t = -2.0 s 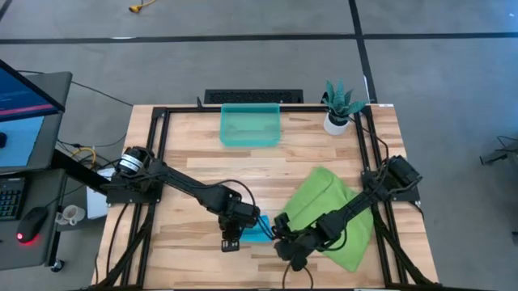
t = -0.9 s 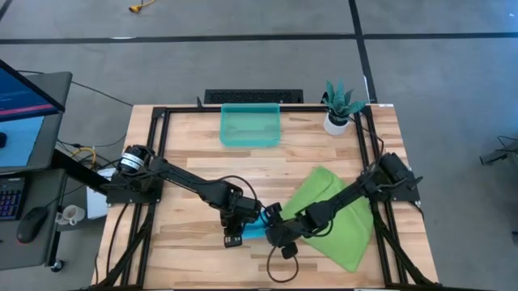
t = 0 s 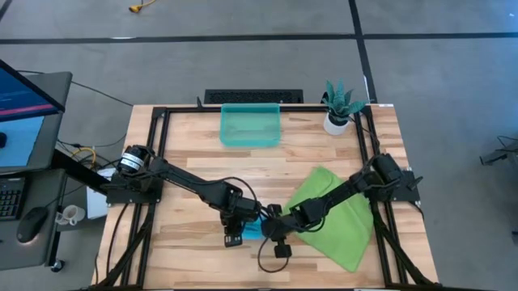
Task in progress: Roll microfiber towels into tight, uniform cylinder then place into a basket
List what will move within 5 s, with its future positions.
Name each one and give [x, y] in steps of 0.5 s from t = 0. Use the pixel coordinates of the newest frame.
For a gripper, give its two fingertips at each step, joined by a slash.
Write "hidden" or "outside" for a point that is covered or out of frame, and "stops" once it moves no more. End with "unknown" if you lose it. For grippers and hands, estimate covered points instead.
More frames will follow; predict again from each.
robot's left gripper: [236, 233]/[236, 234] [230, 225]/[231, 232] [225, 216]/[225, 225] [245, 239]/[242, 248] [244, 236]/[242, 244] [244, 235]/[242, 242] [241, 225]/[241, 232] [236, 224]/[237, 231] stops
robot's right gripper: [266, 238]/[266, 236] [266, 237]/[266, 236] [266, 236]/[266, 235] [265, 235]/[265, 234] [265, 234]/[265, 233] [265, 234]/[265, 233] [264, 234]/[264, 232] [262, 233]/[263, 229] [260, 229]/[262, 225] [261, 231]/[264, 226] [262, 216]/[265, 210]

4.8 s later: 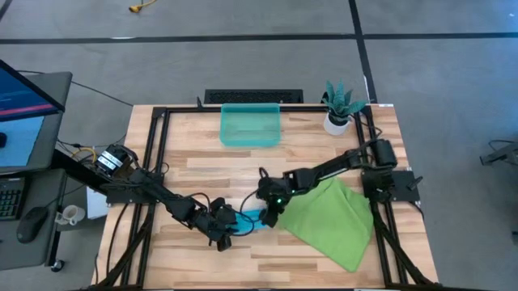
robot's left gripper: [235, 223]/[236, 231] [236, 224]/[237, 231] [236, 224]/[237, 231] [236, 223]/[237, 230] [236, 222]/[238, 229] [240, 225]/[241, 232] [248, 223]/[249, 231] [243, 224]/[245, 231] [233, 224]/[235, 231] [231, 226]/[233, 233] [239, 224]/[240, 232]
robot's right gripper: [262, 225]/[265, 219] [262, 220]/[264, 212] [258, 234]/[258, 225] [257, 223]/[259, 217] stops

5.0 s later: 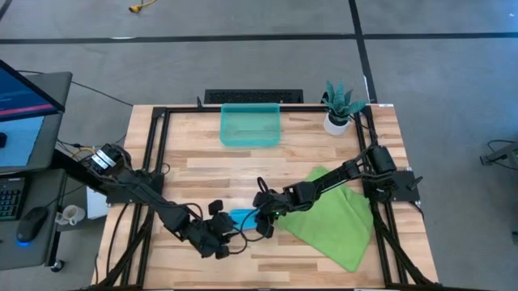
robot's left gripper: [239, 224]/[240, 232] [237, 221]/[240, 228] [236, 222]/[238, 229] [236, 221]/[238, 228] [237, 222]/[239, 229] [237, 222]/[239, 229] [237, 222]/[240, 229] [239, 222]/[241, 229] [226, 224]/[227, 232] [218, 217]/[220, 223] [223, 212]/[225, 216]
robot's right gripper: [257, 221]/[258, 216] [257, 221]/[258, 216] [255, 222]/[258, 216] [271, 203]/[273, 195] [264, 212]/[266, 205] [258, 215]/[259, 203] [256, 222]/[258, 211] [259, 222]/[259, 218] stops

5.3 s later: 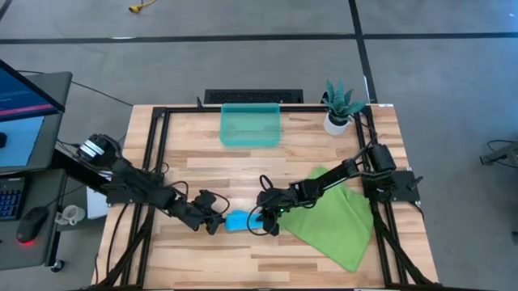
blue microfiber towel: [245, 220] [245, 221] [245, 220] [245, 220] [245, 220] [245, 220] [245, 220] [245, 222] [245, 224] [245, 208] [246, 160]
robot's left gripper: [223, 216]/[226, 220] [233, 222]/[234, 227] [237, 215]/[237, 220] [234, 222]/[235, 227] [231, 223]/[232, 228] [230, 206]/[231, 213] [232, 210]/[235, 219] [232, 218]/[235, 226] [236, 227]/[237, 230] [237, 209]/[237, 210] [237, 157]/[237, 158]
robot's right gripper: [259, 221]/[259, 219] [259, 221]/[259, 219] [259, 221]/[259, 219] [259, 221]/[259, 219] [259, 221]/[259, 219] [259, 221]/[259, 219] [259, 221]/[259, 219] [259, 221]/[259, 219] [259, 221]/[259, 219] [257, 213]/[257, 212] [255, 162]/[255, 161]

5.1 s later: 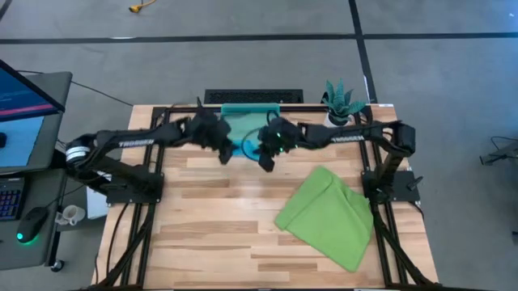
blue microfiber towel: [246, 149] [253, 120] [254, 112] [254, 111] [254, 112] [254, 112] [254, 113] [253, 114] [251, 118] [249, 123] [248, 124]
robot's left gripper: [239, 146]/[239, 147] [242, 118]/[242, 119] [241, 109]/[241, 110] [239, 112]/[240, 113] [240, 114]/[241, 115] [238, 112]/[241, 117] [238, 110]/[242, 116] [235, 106]/[240, 113] [237, 103]/[241, 110] [234, 100]/[239, 107] [234, 116]/[237, 125]
robot's right gripper: [254, 154]/[254, 153] [262, 122]/[263, 121] [264, 113]/[264, 112] [263, 115]/[263, 114] [264, 116]/[265, 115] [264, 119]/[267, 112] [264, 120]/[267, 112] [268, 116]/[271, 108] [268, 124]/[270, 116] [277, 131]/[279, 123] [283, 146]/[284, 137]

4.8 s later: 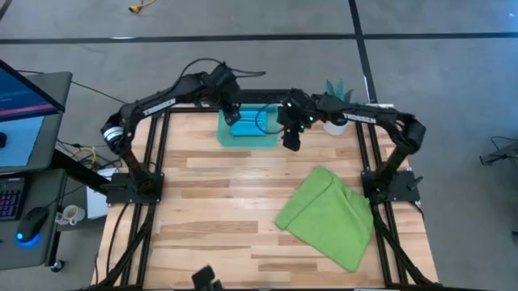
robot's left gripper: [233, 102]/[238, 110] [242, 137]/[245, 146] [233, 151]/[236, 161] [227, 150]/[231, 160] [227, 150]/[231, 159] [222, 142]/[228, 151] [221, 145]/[226, 155] [215, 144]/[221, 153] stops
robot's right gripper: [281, 138]/[283, 130] [273, 148]/[274, 138] [257, 126]/[258, 116] [261, 139]/[259, 130] [261, 138]/[259, 129] [257, 125]/[255, 116] [260, 140]/[258, 132] [261, 138]/[258, 130] [259, 132]/[257, 124] [263, 135]/[259, 127] [262, 138]/[260, 131]

